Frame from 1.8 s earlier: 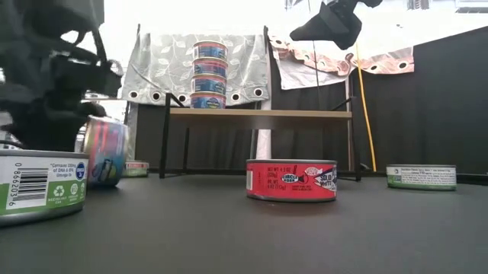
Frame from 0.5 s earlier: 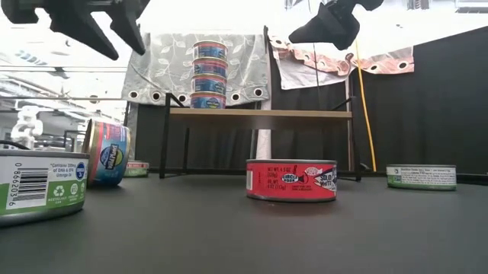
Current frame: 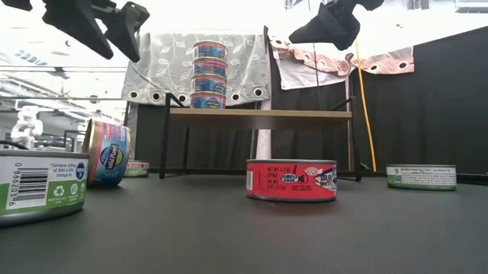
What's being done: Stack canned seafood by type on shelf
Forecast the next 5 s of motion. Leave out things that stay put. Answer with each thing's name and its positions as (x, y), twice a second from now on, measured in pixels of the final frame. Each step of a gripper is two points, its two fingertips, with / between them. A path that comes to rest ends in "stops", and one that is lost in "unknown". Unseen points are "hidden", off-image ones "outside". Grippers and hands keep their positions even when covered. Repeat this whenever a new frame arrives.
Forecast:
blue and pink seafood can: (106, 153) (106, 153) (106, 153) (107, 153) (106, 142) hidden hidden hidden hidden hidden hidden
left gripper: (110, 59)/(136, 62) (84, 71)/(128, 81) (69, 124)/(128, 128) (81, 146)/(131, 146) (90, 134)/(124, 132) (132, 32)/(152, 26) outside outside outside outside outside
right gripper: (289, 37)/(293, 42) (289, 37)/(293, 42) (289, 37)/(293, 42) (288, 35)/(292, 40) (270, 15)/(276, 15) (213, 3)/(219, 5) outside outside (191, 1)/(196, 5) outside outside

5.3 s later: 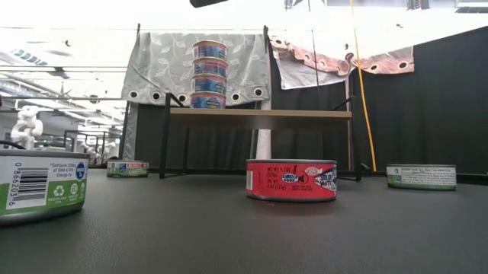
blue and pink seafood can: hidden hidden hidden hidden hidden (220, 0) (217, 26) (213, 29) stops
right gripper: (190, 2)/(194, 7) outside outside outside outside (220, 0)/(220, 0) (225, 11)/(220, 29) (221, 16)/(216, 33) stops

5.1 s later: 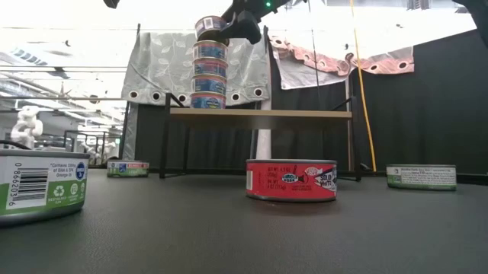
right gripper: (220, 18)/(214, 36) (216, 16)/(213, 30) (221, 21)/(217, 37) (221, 22)/(217, 36) (222, 23)/(219, 36) (220, 21)/(218, 34) (221, 18)/(218, 34) (219, 18)/(218, 35) (221, 16)/(220, 30) (236, 14)/(234, 28) (288, 12)/(291, 33)

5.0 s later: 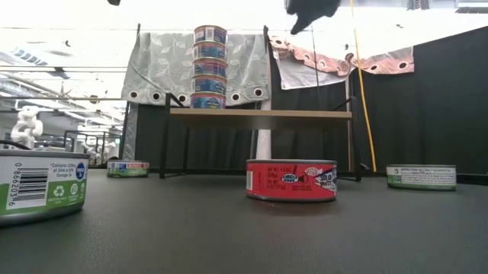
left gripper: outside (132, 30)/(126, 32) (130, 56)/(123, 58) (128, 99)/(117, 101) (122, 126)/(115, 125) (121, 145)/(118, 144) (120, 155)/(118, 154) (119, 158)/(117, 156) (117, 161)/(115, 158) (111, 169)/(111, 164) (118, 132)/(116, 131)
right gripper: (288, 12)/(291, 33) (306, 37)/(307, 65) (317, 60)/(318, 82) (325, 81)/(326, 88) (322, 85)/(327, 91) (326, 84)/(330, 89) (329, 82)/(333, 87) (331, 82)/(335, 86) (334, 81)/(337, 85) stops

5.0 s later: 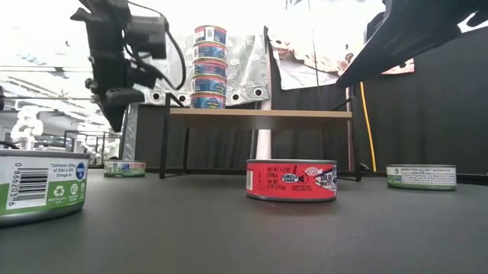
left gripper: (118, 132)/(116, 131) (119, 152)/(117, 151) (116, 158)/(115, 156) (117, 159)/(115, 157) (116, 161)/(114, 158) (114, 161)/(113, 159) (114, 161)/(113, 159) (114, 161)/(113, 159) (112, 163)/(111, 160) (107, 167)/(106, 163) (102, 169)/(102, 165)

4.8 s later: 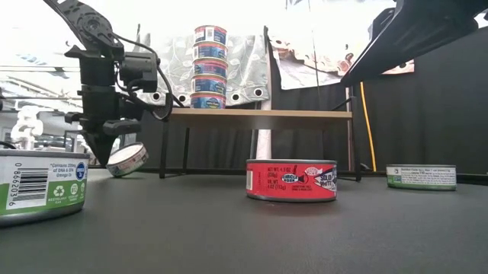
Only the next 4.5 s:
green and white tuna can: (127, 160) (122, 159) (130, 165) (137, 169) (137, 169) (131, 165) (125, 161) (132, 167) (134, 169) (122, 159)
left gripper: (104, 167)/(104, 164) (100, 171)/(100, 166) (101, 168)/(100, 164) (113, 161)/(111, 159) (120, 160)/(118, 158) (109, 167)/(108, 164) (100, 172)/(99, 167) (115, 162)/(113, 159) (121, 160)/(118, 158) (106, 168)/(105, 164)
right gripper: (339, 81)/(343, 87) (342, 83)/(345, 88) (344, 83)/(348, 89) (344, 84)/(348, 89) (343, 84)/(347, 89) (343, 84)/(347, 89) (339, 80)/(343, 86) (329, 71)/(333, 77) (322, 63)/(327, 70) (322, 62)/(327, 69)

